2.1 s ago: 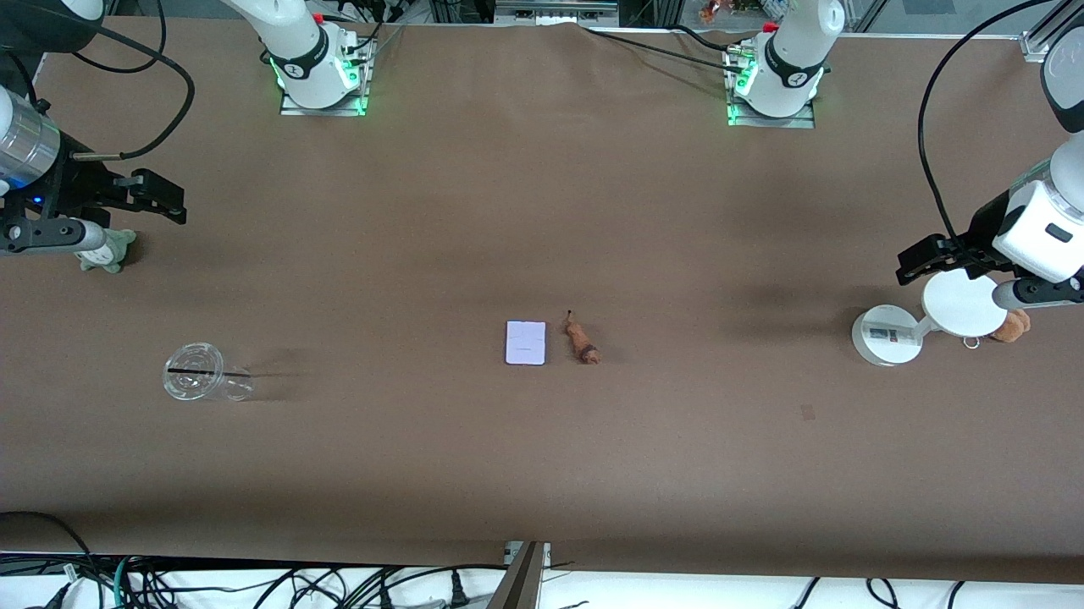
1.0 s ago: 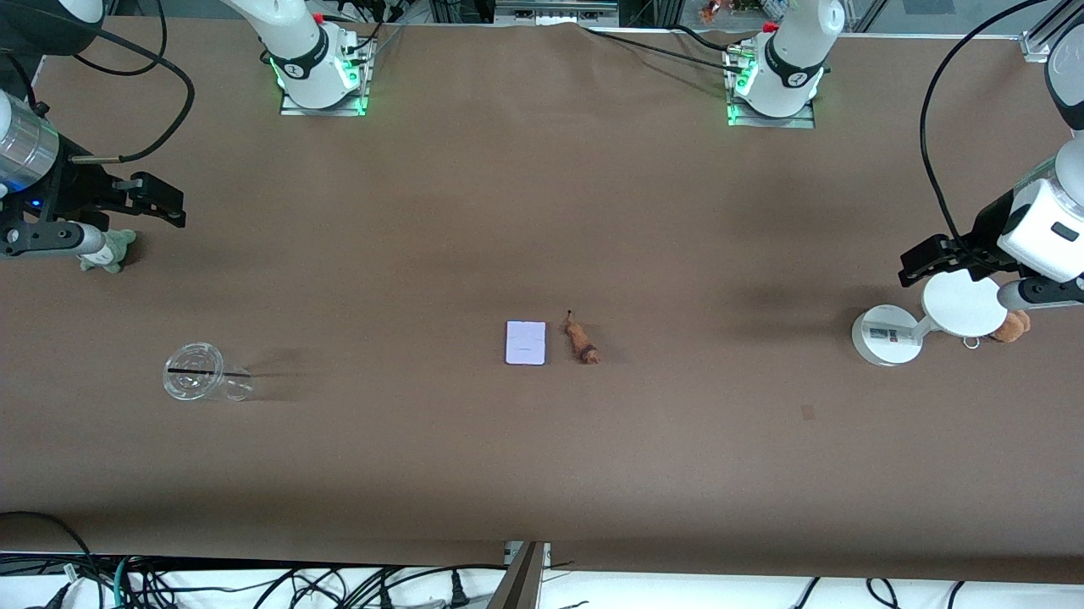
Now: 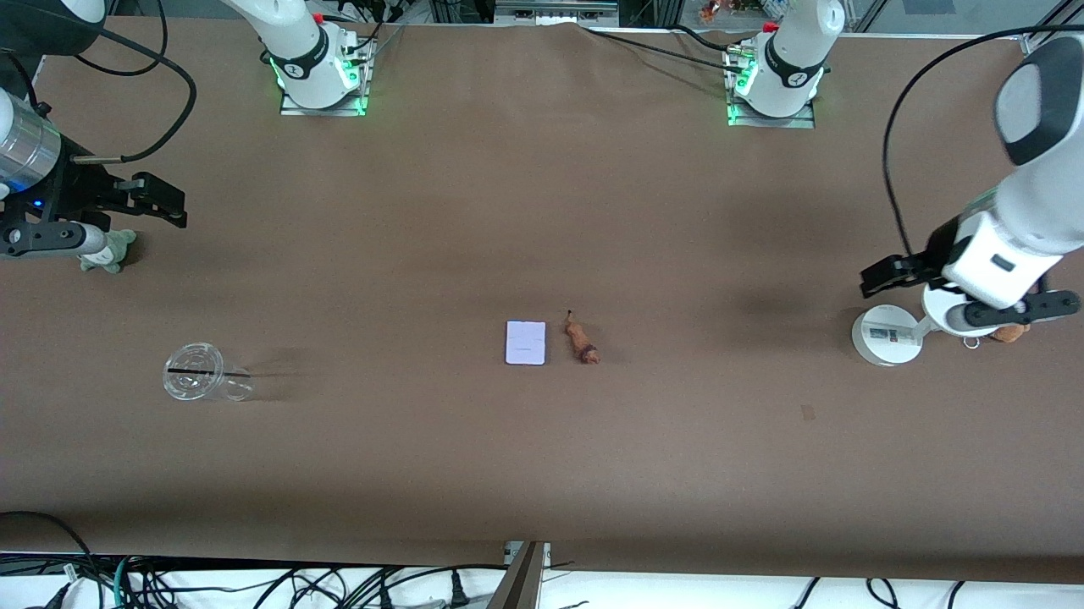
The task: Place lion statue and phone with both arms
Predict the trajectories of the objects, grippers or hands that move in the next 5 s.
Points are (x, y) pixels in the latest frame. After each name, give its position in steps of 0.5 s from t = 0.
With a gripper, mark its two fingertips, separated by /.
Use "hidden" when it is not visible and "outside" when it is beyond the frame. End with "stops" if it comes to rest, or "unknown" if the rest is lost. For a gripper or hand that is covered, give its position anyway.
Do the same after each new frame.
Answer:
robot's left gripper: (867, 291)/(927, 283) (714, 331)/(761, 308) (597, 340)/(630, 306) (577, 355)/(604, 320) (575, 360)/(603, 326) (584, 351)/(596, 338) (626, 364)/(640, 353) (732, 391)/(749, 384) (779, 383)/(797, 379) (805, 374)/(824, 373) (803, 375)/(821, 375)
robot's right gripper: (111, 225)/(181, 221) (112, 226)/(182, 222) (137, 238)/(204, 233) (177, 248)/(241, 240) (236, 271)/(297, 259) (350, 309)/(406, 305) (396, 330)/(447, 330) (438, 338)/(486, 340) (497, 340)/(542, 338) stops

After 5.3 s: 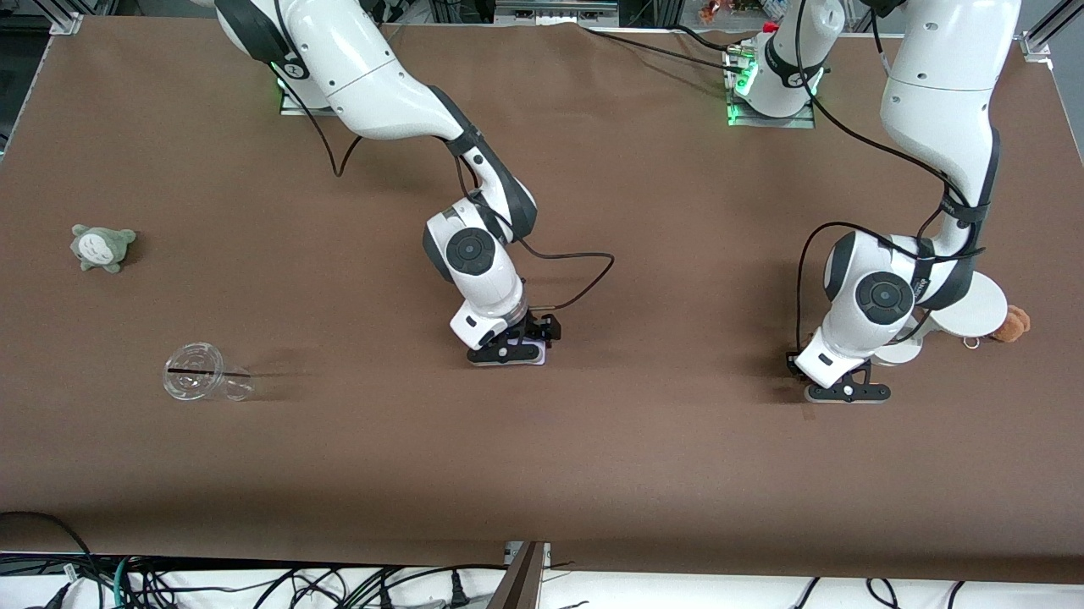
lavender folded phone: (525, 342) (525, 342) hidden hidden hidden (317, 392) (302, 390) stops
robot's left gripper: (803, 376)/(822, 376) (796, 380)/(840, 380) (809, 382)/(855, 382) (832, 371)/(879, 372) (871, 334)/(927, 336) (912, 257)/(977, 258) (922, 203)/(992, 200) (924, 203)/(991, 203) (926, 208)/(992, 210) (936, 221)/(1003, 222) (949, 230)/(1020, 231)
robot's right gripper: (504, 346)/(547, 344) (504, 348)/(547, 345) (504, 354)/(540, 350) (425, 390)/(465, 386) (321, 402)/(362, 398) (294, 397)/(334, 394) (277, 395)/(318, 393) (273, 392)/(312, 391) (272, 392)/(312, 390) (254, 405)/(304, 401) (197, 383)/(259, 379)

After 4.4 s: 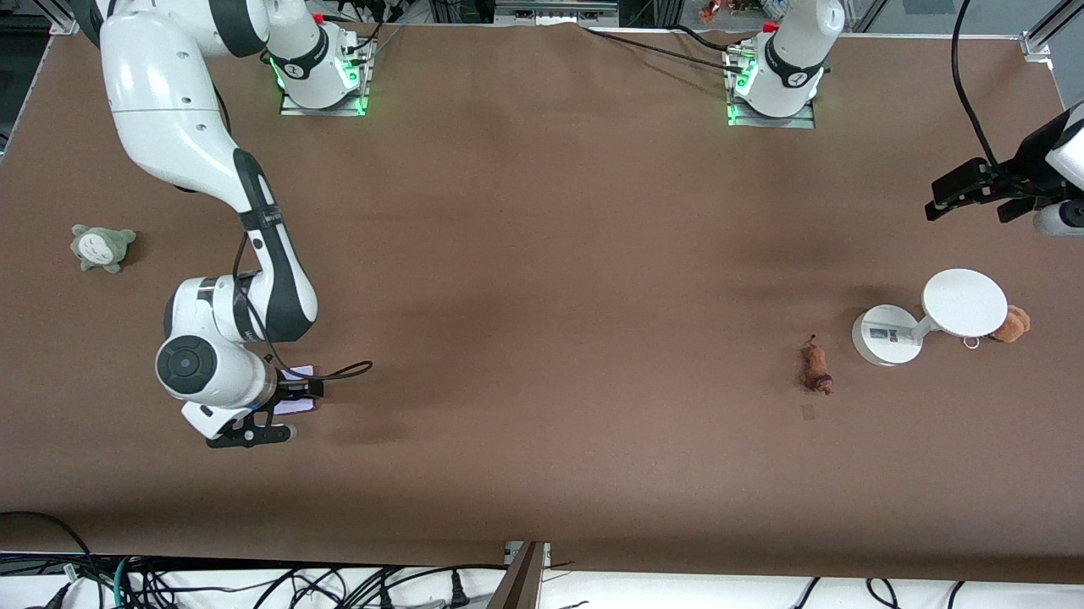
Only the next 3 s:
robot's left gripper: (930, 214)/(997, 215) (949, 230)/(1019, 231) (954, 229)/(1025, 231) (954, 230)/(1025, 231) stops
robot's right gripper: (262, 398)/(311, 395) (209, 396)/(268, 392) (157, 331)/(225, 327) (138, 271)/(208, 268) (96, 210)/(170, 209) (93, 206)/(163, 206) (104, 206)/(174, 206)

